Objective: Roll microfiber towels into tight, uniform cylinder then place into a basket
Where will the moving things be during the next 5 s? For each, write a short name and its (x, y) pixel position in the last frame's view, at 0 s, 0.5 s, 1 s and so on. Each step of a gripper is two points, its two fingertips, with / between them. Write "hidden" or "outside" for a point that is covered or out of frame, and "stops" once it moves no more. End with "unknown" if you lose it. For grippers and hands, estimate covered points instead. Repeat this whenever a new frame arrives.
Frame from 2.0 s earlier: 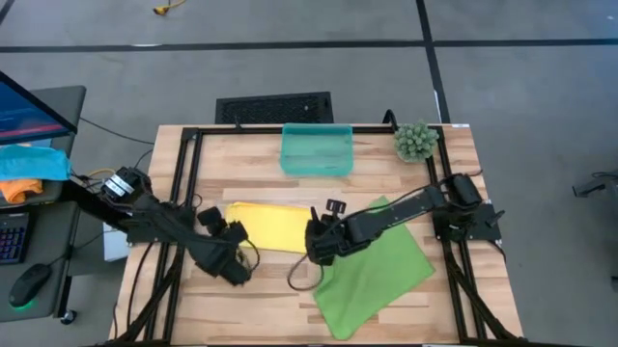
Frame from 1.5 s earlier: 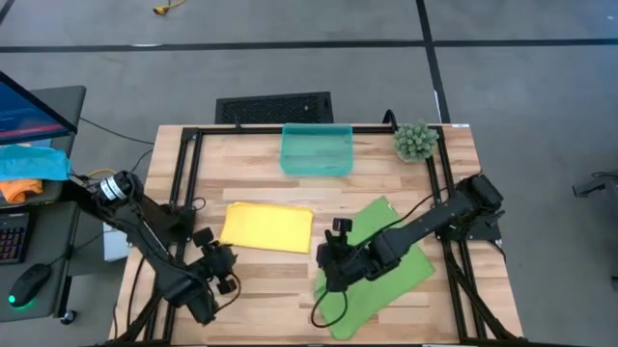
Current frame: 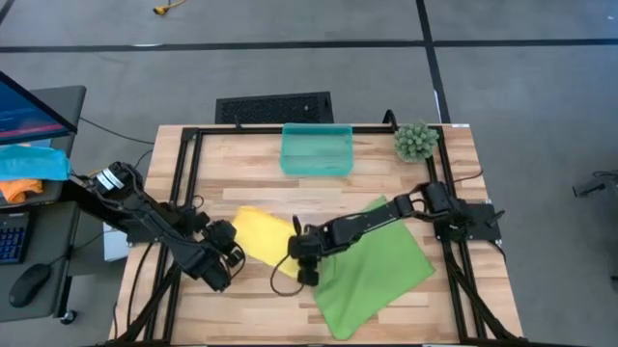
robot's left gripper: (228, 227)/(234, 233) (242, 221)/(248, 228) (245, 218)/(250, 225) (267, 208)/(269, 215) (272, 208)/(274, 216) (255, 234)/(257, 243) (250, 248)/(252, 258) (251, 249)/(253, 258) (257, 226)/(260, 234) (261, 215)/(265, 223) (262, 210)/(266, 217)
robot's right gripper: (297, 266)/(298, 260) (302, 259)/(303, 252) (334, 237)/(335, 230) (337, 232)/(339, 225) (336, 231)/(338, 225) (310, 249)/(310, 244) (306, 251)/(306, 250) (295, 257)/(295, 256) (298, 258)/(298, 257) (318, 246)/(318, 245) (322, 241)/(322, 240)

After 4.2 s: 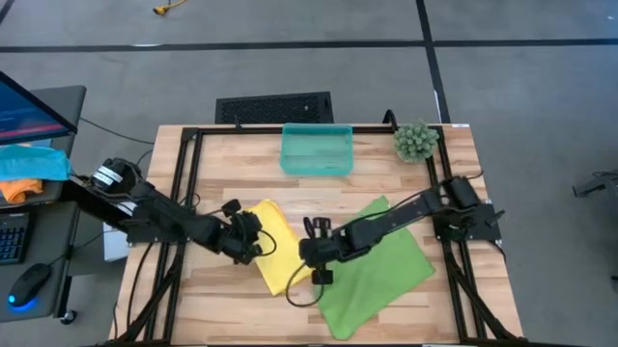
yellow microfiber towel: (275, 246) (275, 246) (275, 246) (278, 245) (281, 244) (278, 243) (272, 241) (265, 240) stops
robot's left gripper: (258, 218)/(262, 226) (263, 215)/(266, 222) (265, 210)/(269, 217) (280, 205)/(282, 213) (283, 223)/(284, 232) (280, 258)/(280, 267) (269, 258)/(269, 267) (252, 256)/(252, 265) (248, 255)/(247, 264) (229, 271)/(229, 280) (234, 282)/(233, 292)
robot's right gripper: (307, 252)/(307, 252) (321, 244)/(321, 243) (322, 242)/(322, 240) (322, 242)/(322, 240) (323, 242)/(324, 240) (324, 241)/(324, 240) (324, 241)/(324, 240) (324, 241)/(324, 240) (324, 242)/(324, 240) (309, 252)/(309, 251) (303, 272)/(302, 271)

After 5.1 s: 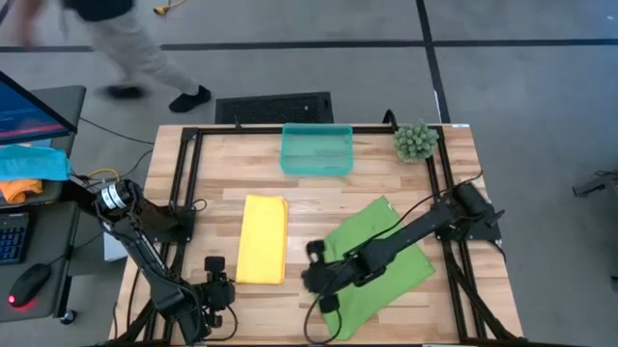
yellow microfiber towel: (263, 239) (263, 239) (263, 239) (263, 238) (264, 238) (265, 242) (265, 248) (272, 253) (280, 250) (289, 247) (289, 241)
robot's left gripper: (234, 282)/(233, 292) (233, 279)/(233, 293) (241, 277)/(239, 291) (239, 269)/(238, 282) (239, 267)/(238, 277) (242, 276)/(242, 277) (243, 290)/(243, 290) (243, 293)/(243, 293) (256, 274)/(256, 274) (259, 241)/(259, 241) (262, 236)/(262, 236)
robot's right gripper: (301, 279)/(301, 278) (291, 281)/(289, 273) (279, 292)/(273, 279) (277, 289)/(272, 275) (279, 283)/(275, 272) (277, 281)/(277, 281) (282, 281)/(282, 281) (285, 290)/(285, 290) (293, 277)/(293, 276) (301, 249)/(301, 248) (304, 240)/(304, 239)

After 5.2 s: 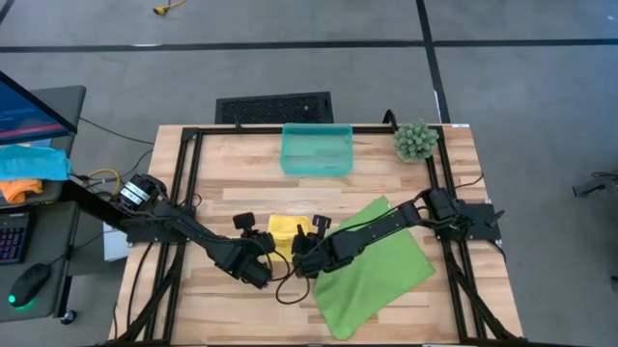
robot's left gripper: (262, 235)/(262, 235) (260, 237)/(261, 247) (275, 252)/(275, 261) (280, 252)/(279, 261) (274, 256)/(273, 265) (270, 254)/(270, 263) (273, 253)/(272, 262) (273, 251)/(272, 260) (281, 242)/(279, 250) (285, 246)/(284, 254) (280, 241)/(279, 250)
robot's right gripper: (304, 239)/(304, 239) (303, 236)/(304, 235) (302, 239)/(306, 229) (310, 243)/(311, 234) (302, 248)/(303, 241) (305, 230)/(306, 226) (308, 227)/(310, 223) (310, 233)/(312, 228) (330, 243)/(330, 238) (341, 244)/(342, 239) (343, 239)/(344, 235)

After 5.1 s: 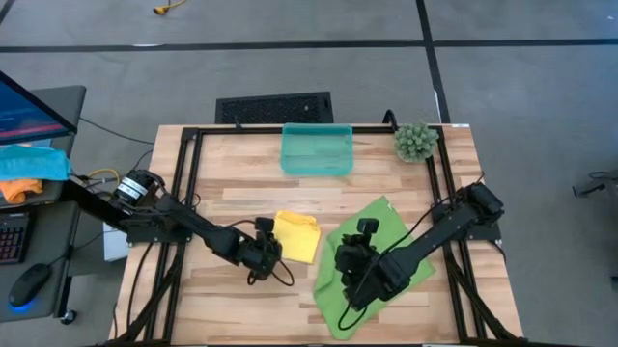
robot's left gripper: (278, 243)/(277, 252) (272, 252)/(273, 261) (267, 262)/(267, 271) (260, 274)/(259, 284) (262, 272)/(261, 281) (262, 268)/(262, 277) (265, 269)/(264, 278) (269, 263)/(268, 278) (270, 259)/(269, 274) (269, 252)/(268, 267) (268, 251)/(268, 266)
robot's right gripper: (343, 239)/(344, 234) (344, 242)/(345, 237) (348, 253)/(349, 249) (341, 266)/(342, 260) (325, 274)/(325, 261) (314, 274)/(314, 261) (311, 274)/(310, 261) (306, 275)/(304, 263) (305, 270)/(303, 259) stops

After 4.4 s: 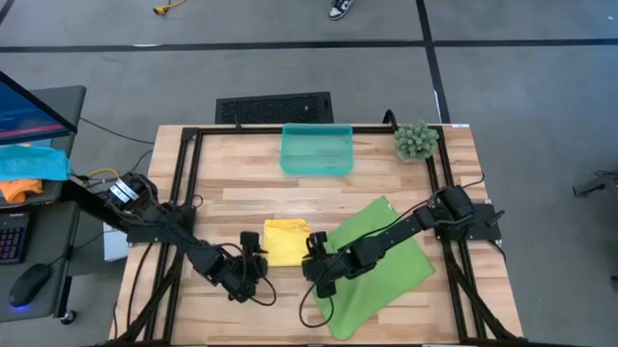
yellow microfiber towel: (287, 243) (287, 243) (286, 250) (285, 258) (284, 266) (285, 274) (285, 270) (288, 261) (292, 252) (291, 247) (290, 245)
robot's left gripper: (268, 253)/(268, 268) (268, 251)/(268, 265) (268, 260)/(268, 265) (267, 279)/(267, 281) (262, 283)/(262, 284) (260, 290)/(260, 292) (261, 283)/(261, 284) (267, 266)/(267, 267) (268, 254)/(268, 254) stops
robot's right gripper: (304, 269)/(303, 257) (304, 268)/(303, 258) (302, 265)/(302, 263) (302, 278)/(301, 277) (301, 288)/(301, 288) (305, 300)/(305, 300) (305, 296)/(305, 296) (304, 294)/(304, 293) (303, 292)/(303, 288) (299, 297)/(297, 289) (294, 278)/(292, 271)

